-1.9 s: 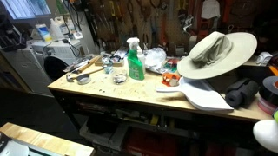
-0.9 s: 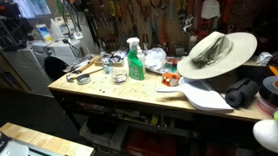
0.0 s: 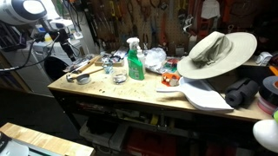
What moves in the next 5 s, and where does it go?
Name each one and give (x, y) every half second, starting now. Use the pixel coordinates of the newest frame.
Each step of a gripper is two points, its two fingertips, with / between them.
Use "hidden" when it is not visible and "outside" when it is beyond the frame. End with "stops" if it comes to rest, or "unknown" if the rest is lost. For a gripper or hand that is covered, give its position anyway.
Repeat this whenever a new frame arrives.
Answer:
gripper: (75, 61)/(72, 58) (82, 70)/(80, 66) (82, 70)/(80, 65) (90, 72)/(87, 68) (98, 75)/(95, 70) (100, 77)/(97, 71) (102, 76)/(99, 71) (104, 76)/(101, 71) stops

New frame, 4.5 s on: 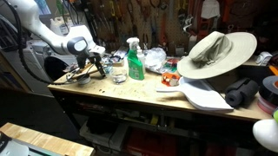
gripper: (105, 77)/(103, 73) (104, 76)/(102, 73) (104, 76)/(103, 74) (104, 75)/(103, 74) (102, 74)/(102, 74) (99, 71)/(99, 70) (99, 72)/(98, 69) (102, 74)/(98, 71) (105, 74)/(101, 72) (106, 75)/(103, 73) (105, 75)/(102, 74)

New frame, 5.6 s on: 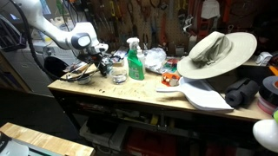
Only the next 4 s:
small metal screw: (105, 78) (105, 78) (105, 77) (103, 73) (101, 67) (99, 62) (103, 63) (106, 65) (107, 68)
gripper: (106, 75)/(103, 74) (105, 75)/(104, 74) (105, 75)/(104, 75) (101, 75)/(101, 75) (95, 68)/(95, 68) (99, 63)/(99, 63) (104, 63)/(104, 63) (107, 65)/(105, 63) (107, 63)/(102, 59)

